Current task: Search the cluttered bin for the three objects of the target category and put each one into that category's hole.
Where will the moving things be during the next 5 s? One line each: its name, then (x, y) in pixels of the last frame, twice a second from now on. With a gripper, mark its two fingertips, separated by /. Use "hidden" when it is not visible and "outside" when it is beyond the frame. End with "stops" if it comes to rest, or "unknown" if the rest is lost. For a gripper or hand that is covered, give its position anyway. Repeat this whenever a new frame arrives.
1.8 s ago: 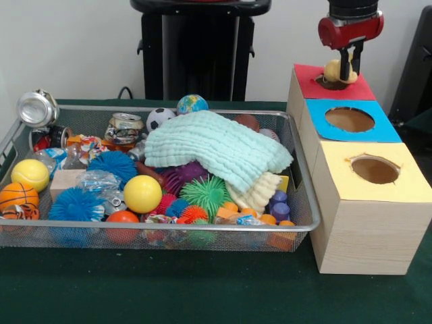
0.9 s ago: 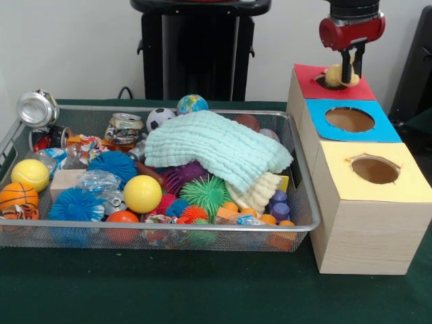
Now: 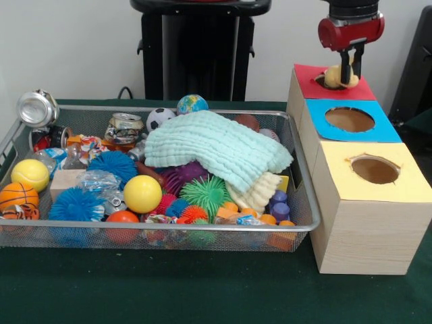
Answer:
yellow plush toy: (341, 76) (340, 76) (336, 79) (331, 85) hidden hidden hidden hidden hidden hidden hidden
gripper: (351, 83)/(350, 83) (349, 83)/(349, 83) (347, 84)/(346, 84) (353, 83)/(335, 88) (353, 84)/(335, 88) (350, 80)/(332, 84) (340, 67)/(319, 70) (311, 64)/(288, 65) (295, 67)/(271, 68) (277, 74)/(253, 76) (254, 82)/(231, 83)

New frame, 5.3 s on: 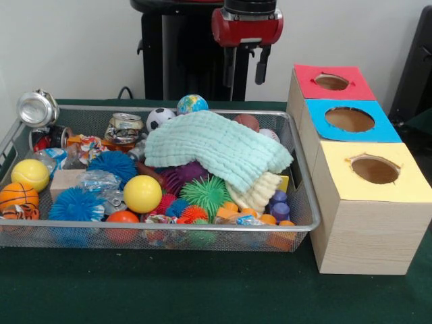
gripper: (253, 84)/(231, 86) (259, 83)/(238, 86) (261, 85)/(239, 88) (252, 89)/(230, 91) (211, 95)/(187, 98) (186, 95)/(160, 98) (203, 94)/(177, 98) (209, 92)/(184, 96) (203, 89)/(177, 93) (196, 86)/(171, 91) (201, 86)/(176, 91)

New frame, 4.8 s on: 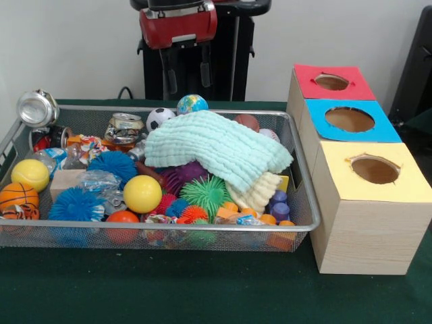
gripper: (200, 86)/(175, 91) (206, 88)/(182, 93) (210, 89)/(187, 94) (211, 86)/(187, 91) (195, 89)/(170, 94) (199, 92)/(175, 98) (216, 98)/(193, 105) (220, 120)/(197, 128) (179, 138)/(154, 145) (164, 154)/(138, 160) (158, 165)/(133, 172)

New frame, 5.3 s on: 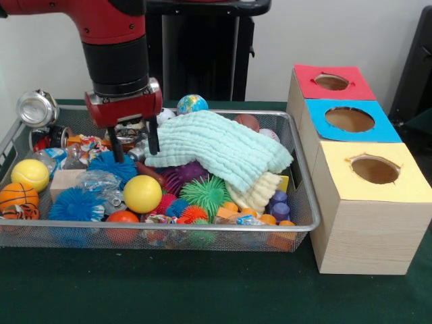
gripper: (148, 156)/(123, 163) (145, 141)/(119, 149) (132, 137)/(105, 145) (129, 144)/(103, 151) (134, 148)/(109, 156) (135, 150)/(110, 158) (138, 122)/(112, 130) (136, 114)/(109, 120) (111, 132)/(83, 137) (83, 153)/(52, 157) (67, 171)/(36, 174)

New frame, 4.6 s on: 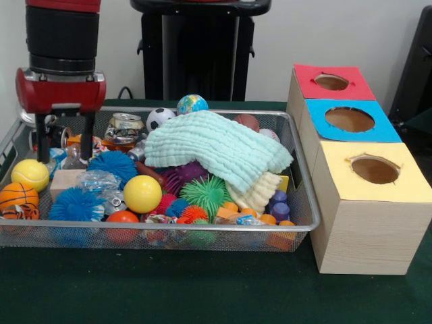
gripper: (77, 158)/(47, 161) (67, 175)/(36, 178) (62, 191)/(31, 194) (45, 198)/(15, 201) (35, 206)/(6, 208) (32, 216)/(4, 219) (32, 216)/(3, 219) (30, 216)/(2, 219) (25, 202)/outside (7, 188)/outside outside

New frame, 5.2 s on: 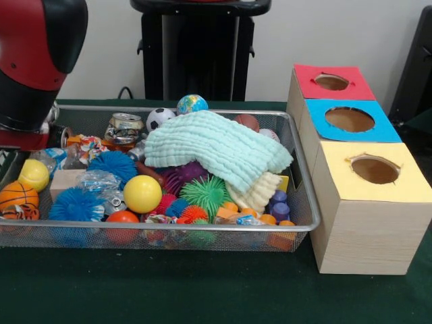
gripper: (1, 181)/outside (12, 179)/outside (27, 190)/outside (32, 194)/(4, 194) (34, 197)/(7, 198) (40, 207)/(12, 208) (53, 215)/(27, 217) (49, 223)/(24, 226) (36, 223)/(12, 226) (25, 229)/(1, 231) (16, 232)/outside

